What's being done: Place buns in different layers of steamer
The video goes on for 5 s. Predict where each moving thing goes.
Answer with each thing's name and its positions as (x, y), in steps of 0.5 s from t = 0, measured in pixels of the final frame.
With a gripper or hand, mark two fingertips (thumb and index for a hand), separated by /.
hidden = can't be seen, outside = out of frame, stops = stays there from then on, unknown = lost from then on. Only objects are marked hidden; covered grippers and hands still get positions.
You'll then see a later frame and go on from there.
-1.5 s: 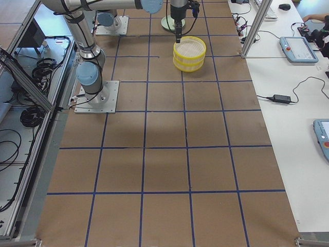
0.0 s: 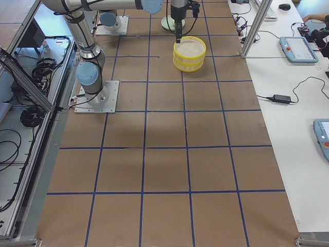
yellow steamer layer with white liner: (190, 50) (190, 50) (190, 50) (192, 49) (194, 49) (196, 48) (197, 60) (198, 75) (199, 86) stops
robot's left gripper: outside outside/(177, 3) (178, 7)/(179, 12) (178, 15)/(179, 21) (176, 18)/(177, 23) (177, 20)/(177, 22) (180, 16)/(180, 16) (181, 13)/(181, 14) (177, 14)/(177, 19) (176, 13)/(176, 18) (175, 16)/(176, 21)
robot's right gripper: (177, 33)/(178, 43) (189, 39)/(190, 50) (198, 53)/(198, 62) (196, 55)/(195, 63) (194, 54)/(194, 62) (195, 57)/(194, 59) (199, 59)/(199, 60) (203, 84)/(203, 85) (199, 97)/(199, 98) stops

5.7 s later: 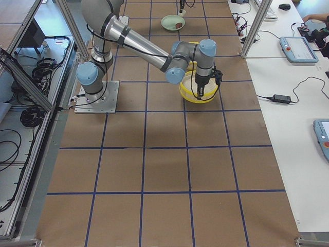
yellow steamer layer with white liner: (199, 87) (199, 87) (199, 87) (199, 87) (199, 73) (199, 59) (198, 48) (197, 48) stops
white bun: (182, 13) (185, 15) (188, 17) hidden hidden hidden hidden hidden hidden hidden hidden
robot's left gripper: (179, 14)/(179, 15) (184, 9)/(184, 9) (190, 30)/(190, 30) (191, 42)/(193, 43) (191, 32)/(194, 36) (191, 18)/(192, 23) (181, 19)/(182, 25) (179, 21)/(179, 27) (178, 23)/(178, 26) (182, 19)/(182, 20) (190, 13)/(190, 14)
robot's right gripper: (199, 98)/(199, 99) (199, 98)/(199, 99) (199, 98)/(199, 99) (199, 98)/(199, 99) (200, 93)/(200, 94) (198, 70)/(197, 71) (191, 56)/(190, 57) (188, 56)/(187, 57) stops

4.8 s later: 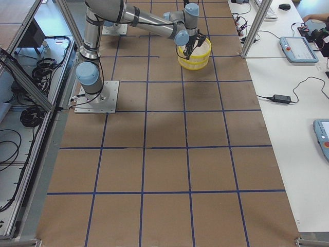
brown bun: hidden hidden hidden hidden hidden (192, 33) (192, 37) (192, 41) stops
human hand: (305, 22)/(303, 20) (305, 22)/(303, 20) (305, 22)/(303, 20) (305, 22)/(303, 20) (305, 22)/(303, 20) (305, 22)/(303, 20) (305, 22)/(303, 20) (304, 21)/(301, 19) (297, 16)/(293, 14) (290, 12)/(285, 9) (286, 9)/(281, 6)
robot's left gripper: (187, 14)/(187, 15) (191, 14)/(191, 14) (192, 12)/(192, 12) (193, 15)/(193, 15) (193, 28)/(194, 28) (191, 30)/(195, 32) (192, 26)/(196, 28) (188, 9)/(189, 12) outside stops
robot's right gripper: (188, 58)/(188, 59) (188, 57)/(187, 58) (188, 56)/(186, 59) (191, 48)/(186, 56) (175, 26)/(170, 37) (165, 27)/(163, 38) (162, 32)/(162, 43) stops

